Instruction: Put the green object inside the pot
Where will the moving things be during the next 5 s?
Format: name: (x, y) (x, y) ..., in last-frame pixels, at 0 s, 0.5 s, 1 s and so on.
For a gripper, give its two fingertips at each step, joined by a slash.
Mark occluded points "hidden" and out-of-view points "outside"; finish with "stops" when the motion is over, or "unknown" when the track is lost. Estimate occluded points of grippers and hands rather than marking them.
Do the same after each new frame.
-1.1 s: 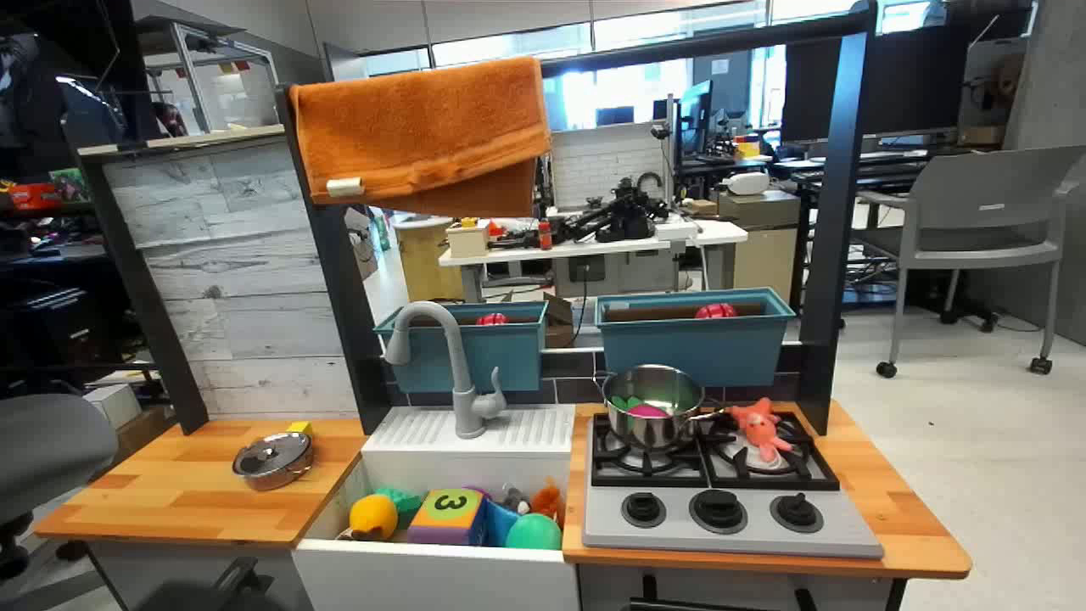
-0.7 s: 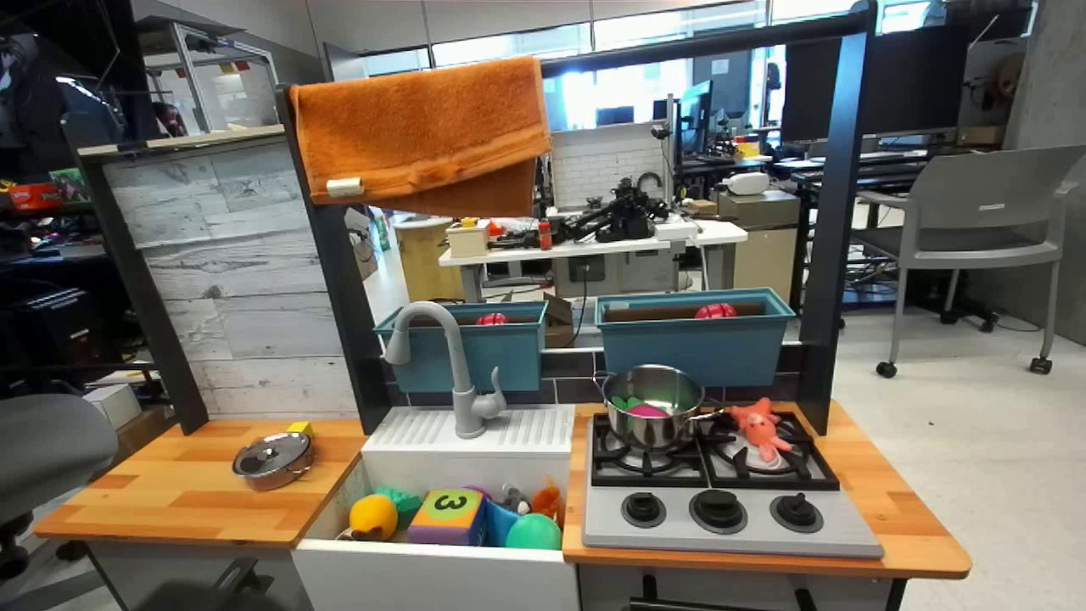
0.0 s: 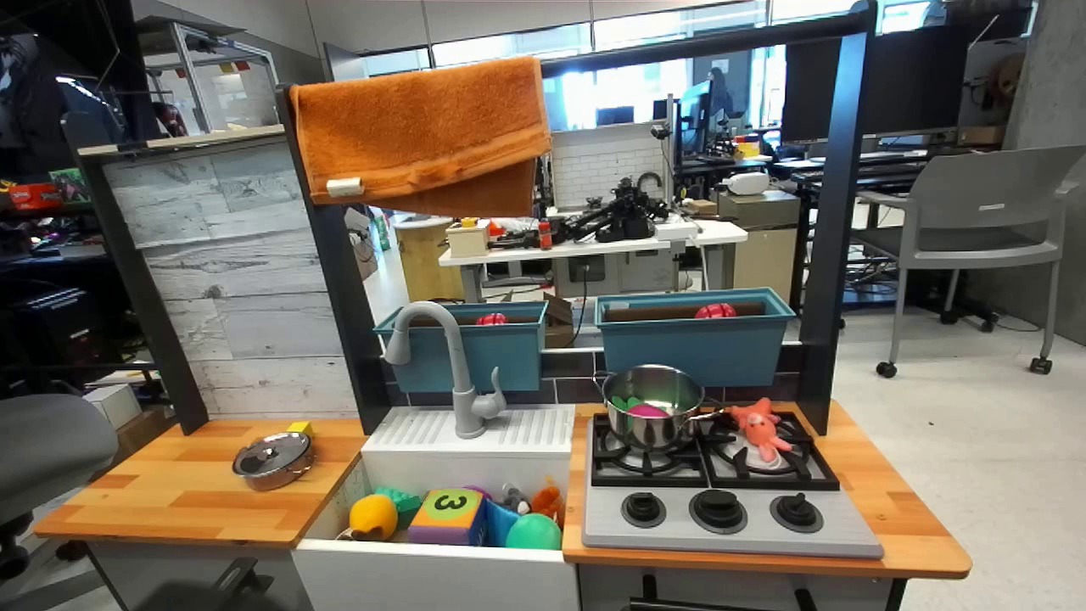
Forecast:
gripper: outside outside (161, 231)/(27, 252) (299, 311)/(225, 298) (420, 347)/(374, 333) (465, 380)/(429, 370) (506, 376)/(473, 364) (534, 372)/(504, 359) (558, 464)/(531, 447) (546, 520)/(524, 500) (553, 516)/(531, 495)

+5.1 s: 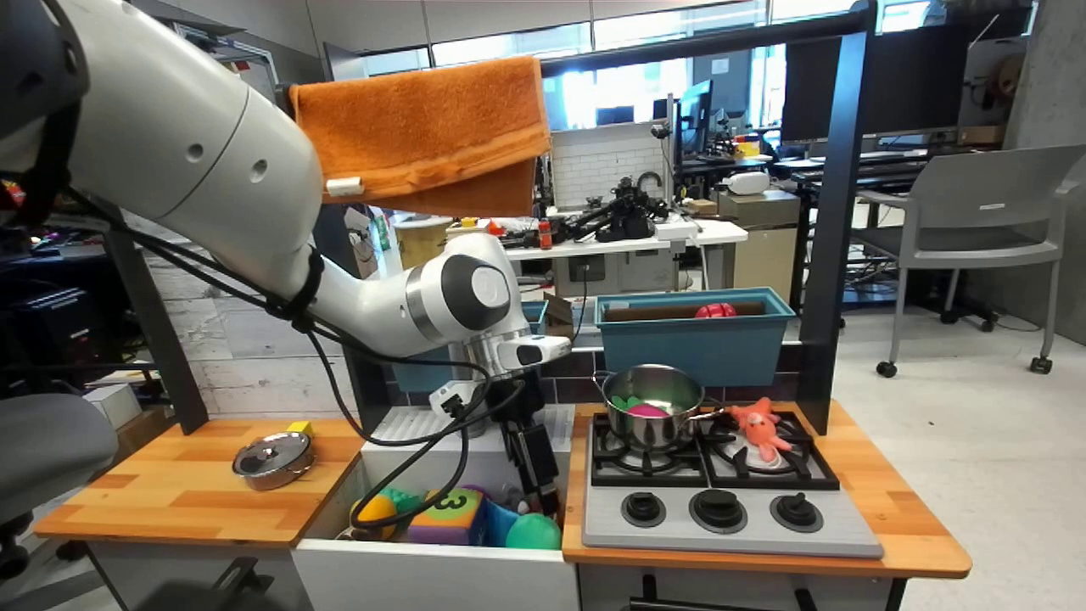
green ball: (533, 538) (533, 538) (533, 538) (534, 540) (521, 500) (507, 457) (539, 416) (612, 330) (665, 289) (659, 317) (644, 356)
gripper: (553, 512)/(532, 491) (553, 512)/(533, 489) (549, 540)/(533, 514) (546, 542)/(539, 529) (543, 519)/(540, 514) (519, 450)/(516, 447) (535, 421)/(535, 420) (615, 327)/(613, 327) (670, 278)/(667, 278) (667, 293)/(666, 292) (651, 301)/(648, 297)

